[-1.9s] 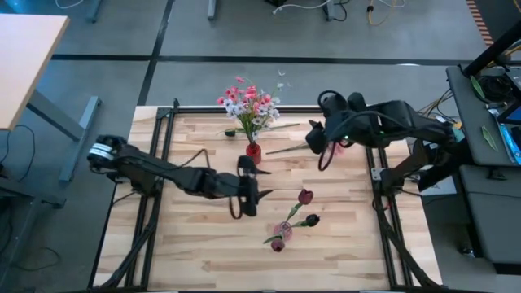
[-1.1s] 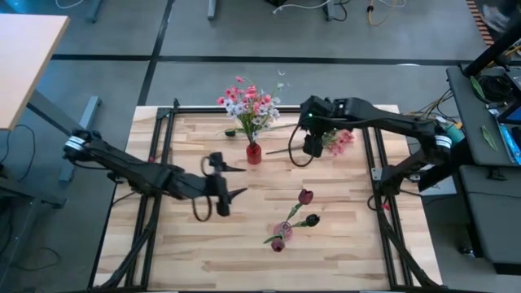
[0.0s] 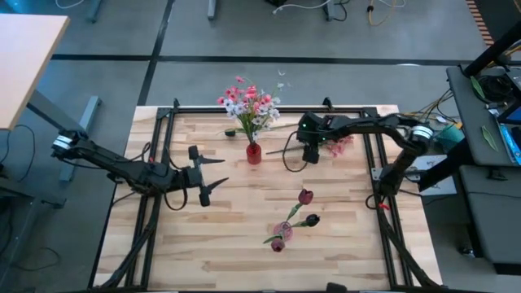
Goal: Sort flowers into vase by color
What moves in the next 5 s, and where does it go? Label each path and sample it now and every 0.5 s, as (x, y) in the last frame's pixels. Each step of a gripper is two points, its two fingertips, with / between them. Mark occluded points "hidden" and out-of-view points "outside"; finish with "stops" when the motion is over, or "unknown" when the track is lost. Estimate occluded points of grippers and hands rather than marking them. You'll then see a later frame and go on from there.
pink flower bunch: (324, 146) (325, 144) (331, 138) (333, 131) (334, 142) (334, 149) (335, 156) (334, 162) (327, 160) (319, 158) (319, 160)
robot's left gripper: (225, 161)/(229, 177) (221, 154)/(227, 169) (233, 161)/(237, 177) (250, 166)/(252, 183) (266, 157)/(265, 174) (288, 160)/(283, 172) (291, 148)/(286, 161) (288, 145)/(284, 155) (286, 150)/(286, 150) (284, 158)/(284, 158) (267, 154)/(267, 154)
robot's right gripper: (305, 147)/(307, 139) (306, 153)/(306, 148) (313, 135)/(313, 135) (322, 107)/(322, 107) (310, 136)/(310, 136) (303, 154)/(303, 154) (302, 157)/(302, 157) (303, 156)/(303, 156) (302, 155)/(302, 155) (304, 157)/(304, 150) (315, 136)/(314, 120)

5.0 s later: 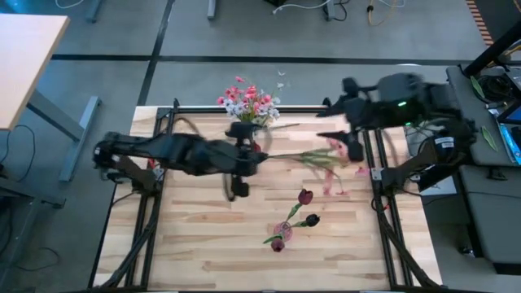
pink flower bunch: (319, 160) (295, 162) (261, 144) (272, 147) (272, 141) (276, 128) (289, 118) (308, 112) (301, 120) stops
robot's left gripper: (267, 154)/(267, 154) (243, 163)/(243, 163) (223, 160)/(223, 160) (237, 162)/(237, 162) (246, 159)/(246, 159) (243, 141)/(246, 146) (221, 141)/(226, 155) (226, 154)/(230, 166) (236, 147)/(244, 162) (246, 146)/(254, 161) (246, 148)/(254, 163)
robot's right gripper: (315, 136)/(314, 120) (318, 134)/(316, 117) (278, 152)/(274, 134) (248, 164)/(242, 139) (240, 157)/(236, 142) (242, 146)/(242, 146) (278, 133)/(278, 133) (292, 125)/(292, 124) (283, 131)/(283, 131) (282, 134)/(282, 134) (282, 135)/(282, 135)

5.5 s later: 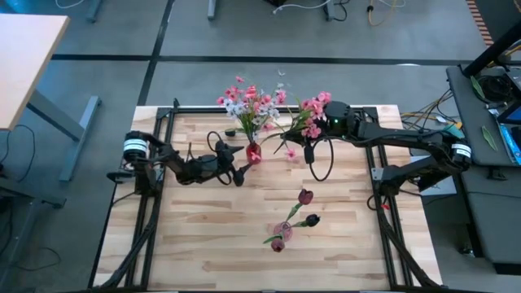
pink flower bunch: (297, 122) (297, 122) (296, 123) (289, 122) (271, 117) (259, 115) (256, 115) stops
robot's right gripper: (280, 136)/(280, 136) (280, 136)/(280, 136) (280, 136)/(280, 136) (271, 135)/(271, 135) (258, 129)/(258, 129) (253, 131)/(253, 131) (251, 133)/(251, 133) (249, 138)/(249, 138) (251, 139)/(251, 133) (253, 135)/(253, 128) (253, 132)/(253, 132)

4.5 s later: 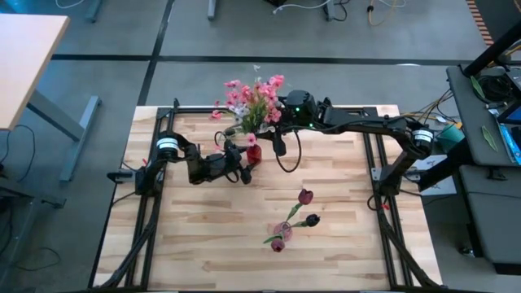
pink flower bunch: (256, 109) (254, 112) (247, 117) (246, 119) (245, 120) (244, 120) (246, 121) stops
robot's left gripper: (252, 148)/(259, 160) (252, 148)/(260, 160) (252, 148)/(260, 160) (252, 148)/(260, 160) (252, 148)/(260, 160) (252, 148)/(260, 160) (253, 148)/(260, 161) (253, 149)/(260, 161) (253, 149)/(260, 161) (252, 147)/(260, 161) (241, 147)/(250, 162)
robot's right gripper: (253, 135)/(253, 128) (253, 132)/(253, 132) (250, 138)/(250, 138) (251, 141)/(251, 140) (253, 145)/(253, 135) (253, 139)/(253, 135) (255, 141)/(255, 141) (255, 141)/(255, 140) (260, 144)/(260, 133) (267, 145)/(266, 132) (270, 148)/(269, 135)

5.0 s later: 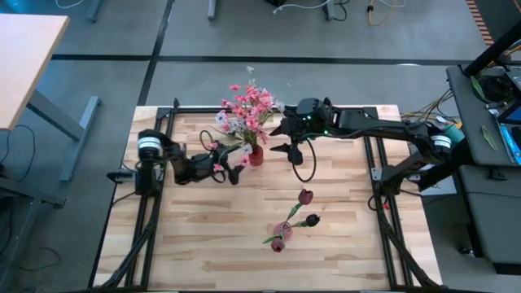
black tulip: (257, 129) (257, 129) (257, 129) (257, 129) (257, 129) (258, 129) (259, 129) (273, 136) (287, 144) (301, 151) (301, 151)
robot's left gripper: (241, 147)/(250, 162) (225, 145)/(234, 158) (224, 143)/(232, 157) (224, 144)/(232, 158) (224, 144)/(232, 158) (224, 145)/(232, 158) (224, 145)/(232, 158) (224, 143)/(232, 157) (232, 156)/(237, 171) (238, 171)/(241, 186) (243, 181)/(246, 196)
robot's right gripper: (270, 148)/(269, 135) (290, 151)/(289, 138) (294, 132)/(296, 121) (289, 124)/(293, 115) (280, 124)/(283, 116) (282, 130)/(284, 122) (289, 130)/(289, 130) (309, 146)/(309, 146) (325, 160)/(325, 160) (322, 157)/(323, 155) (295, 145)/(300, 138)

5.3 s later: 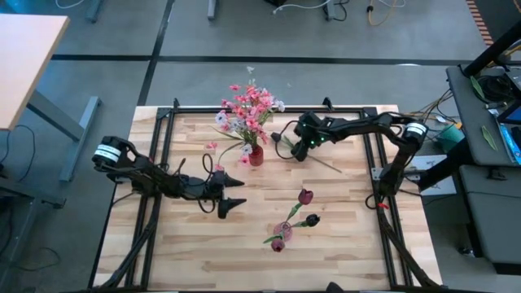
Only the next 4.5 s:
black tulip: (301, 151) (304, 149) (300, 138) (305, 133) (307, 151) (309, 169) (302, 181) (296, 184) (288, 187) (277, 190)
robot's right gripper: (295, 149)/(300, 143) (298, 145)/(299, 145) (294, 136)/(295, 136) (302, 135)/(302, 135) (311, 154)/(311, 154) (309, 169)/(309, 169) (299, 187)/(299, 187) (289, 189)/(289, 189) (287, 191)/(287, 191) (276, 194)/(276, 194)

